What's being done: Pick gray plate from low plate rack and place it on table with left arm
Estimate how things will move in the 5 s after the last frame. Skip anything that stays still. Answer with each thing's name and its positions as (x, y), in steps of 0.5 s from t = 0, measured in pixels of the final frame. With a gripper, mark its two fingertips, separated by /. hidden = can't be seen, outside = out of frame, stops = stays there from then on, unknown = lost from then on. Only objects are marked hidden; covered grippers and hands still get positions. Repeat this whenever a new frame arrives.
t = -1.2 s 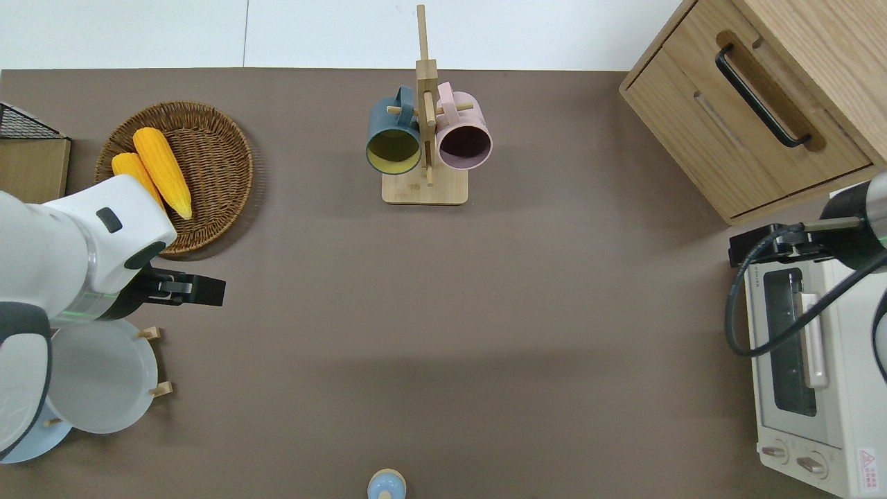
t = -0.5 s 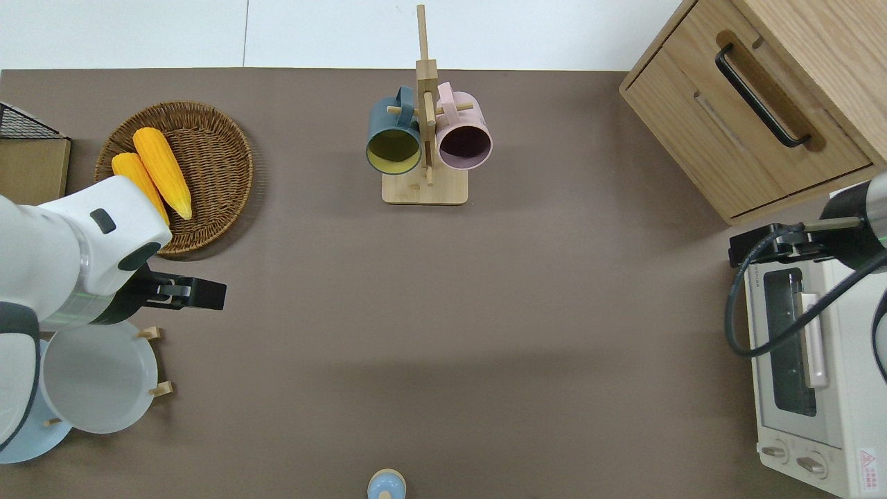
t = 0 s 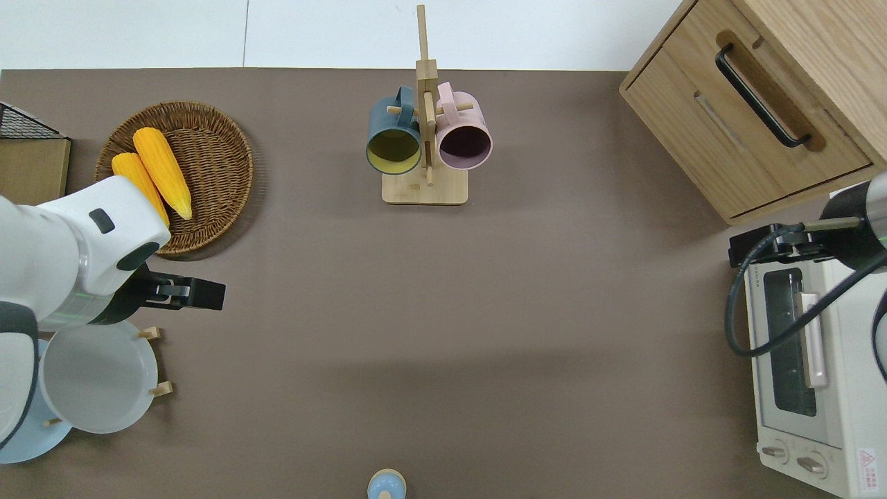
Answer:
gray plate: (98, 373) (98, 373) (98, 373) (98, 373) (98, 373) (98, 373) (98, 373) (98, 373) (96, 374) (75, 386) (54, 398)
left gripper: (224, 290)/(222, 305) (173, 296)/(169, 312) (72, 313)/(66, 330) (33, 331)/(27, 346) (58, 335)/(51, 349) (80, 343)/(75, 356) (91, 355)/(87, 366) (85, 355)/(80, 367) (77, 356)/(72, 369) (55, 367)/(50, 380) (33, 377)/(27, 392)

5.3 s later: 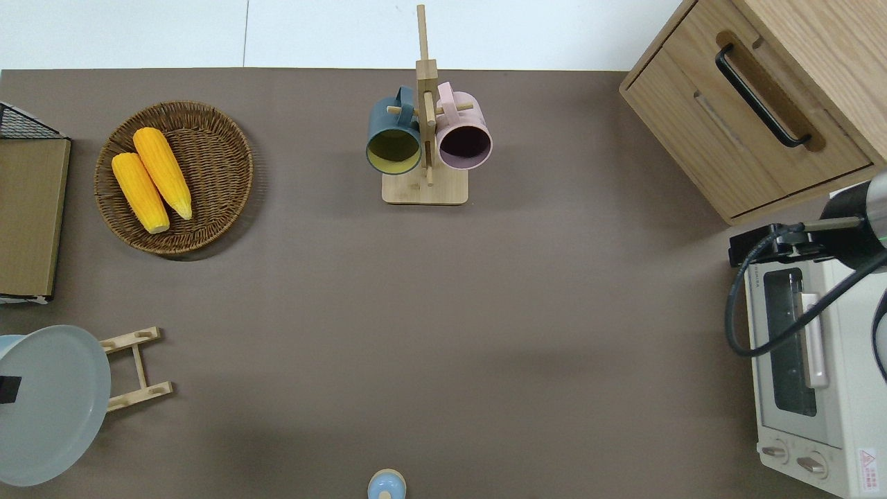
gray plate: (43, 405) (91, 413) (140, 416) (187, 409) (219, 405) (230, 403) (232, 398) (234, 391) stops
left gripper: (21, 383)/(15, 398) (63, 389)/(59, 404) (108, 390)/(104, 404) (156, 385)/(151, 396) (190, 383)/(185, 392) (202, 381)/(198, 391) (201, 377)/(200, 387) (183, 368)/(200, 382) (161, 350)/(169, 362) (139, 331)/(136, 342) (123, 317)/(112, 327)

